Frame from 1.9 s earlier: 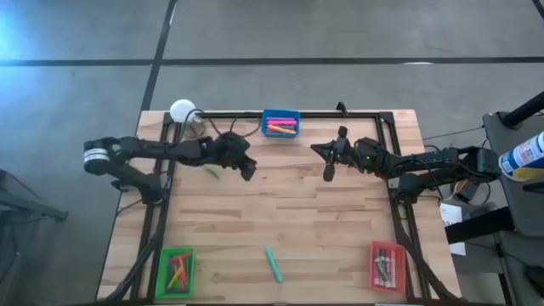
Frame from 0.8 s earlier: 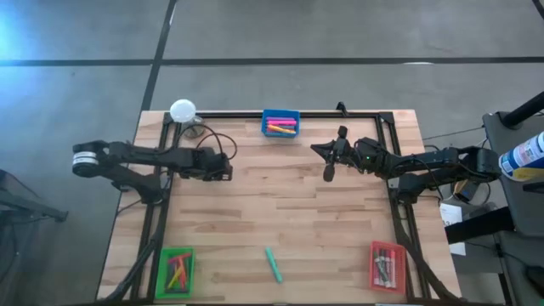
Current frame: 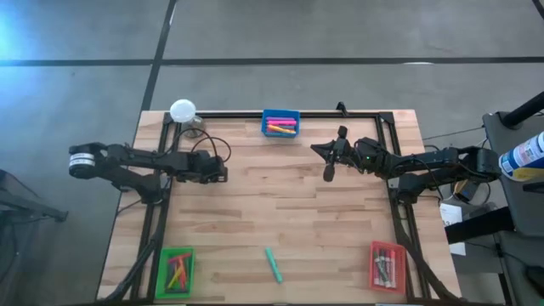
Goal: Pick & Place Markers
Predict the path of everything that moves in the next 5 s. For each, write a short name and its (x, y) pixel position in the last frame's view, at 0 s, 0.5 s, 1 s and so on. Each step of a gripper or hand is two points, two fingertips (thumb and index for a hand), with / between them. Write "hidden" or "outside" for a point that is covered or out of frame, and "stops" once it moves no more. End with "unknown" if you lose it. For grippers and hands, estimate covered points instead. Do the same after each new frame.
robot's left gripper: (208, 176)/(215, 176) (217, 169)/(222, 173) (215, 171)/(217, 178) (216, 171)/(216, 178) (216, 175)/(216, 179) (220, 182)/(221, 184) (217, 182)/(219, 186) (213, 186)/(214, 187) (215, 211)/(216, 212) (186, 264)/(187, 265) (179, 264)/(182, 267)

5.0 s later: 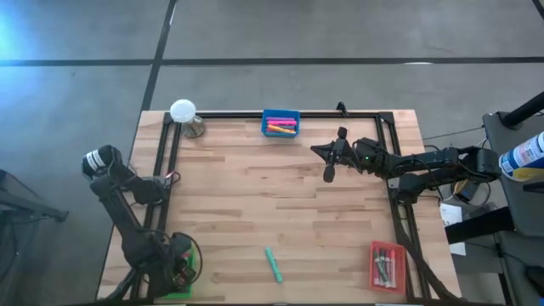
teal marker: (274, 265) (274, 265) (274, 265) (274, 265) (274, 264) (275, 259) (274, 250) (274, 226) (273, 194) (272, 181) (272, 180)
robot's left gripper: (179, 264)/(182, 267) (184, 265)/(187, 269) (241, 251)/(241, 251) (262, 252)/(261, 255) (272, 251)/(269, 256) (269, 249)/(266, 254) (263, 247)/(261, 251) (264, 232)/(263, 236) (269, 187)/(269, 190) stops
robot's right gripper: (310, 148)/(310, 148) (310, 148)/(310, 148) (308, 158)/(308, 158) (308, 160)/(308, 160) (308, 161)/(308, 161) (308, 162)/(308, 161) (309, 162)/(309, 162) (309, 163)/(309, 163) (305, 167)/(305, 164) (284, 178)/(284, 168) (272, 184)/(271, 174)

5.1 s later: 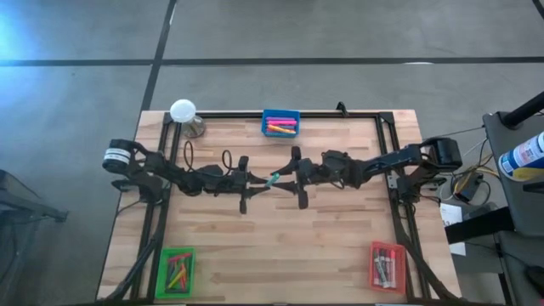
teal marker: (272, 180) (272, 178) (275, 156) (274, 139) (274, 123) hidden hidden hidden hidden (279, 127) (279, 127)
human hand: outside outside outside outside (309, 298)/(308, 286) (307, 300)/(307, 292) (305, 303)/(306, 297) (302, 303)/(304, 299) (298, 303)/(300, 300) outside outside
robot's left gripper: (270, 183)/(270, 187) (269, 179)/(270, 183) (259, 167)/(261, 173) (247, 165)/(248, 166) (241, 165)/(241, 165) (242, 166)/(242, 166) (241, 166)/(241, 166) stops
robot's right gripper: (272, 183)/(271, 175) (272, 179)/(272, 175) (274, 154)/(274, 151) (275, 121)/(276, 118) (278, 119)/(278, 116) (277, 121)/(278, 116) (275, 136)/(275, 136) (275, 132)/(275, 132) (264, 131)/(264, 131) (278, 136)/(278, 136) (308, 154)/(308, 154)

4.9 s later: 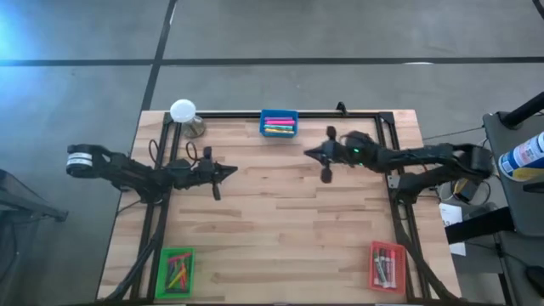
robot's left gripper: (238, 168)/(238, 168) (236, 168)/(236, 168) (232, 168)/(232, 168) (226, 170)/(226, 170) (217, 164)/(217, 164) stops
robot's right gripper: (302, 152)/(302, 152) (330, 155)/(330, 155) (338, 156)/(338, 156) (341, 157)/(341, 157) stops

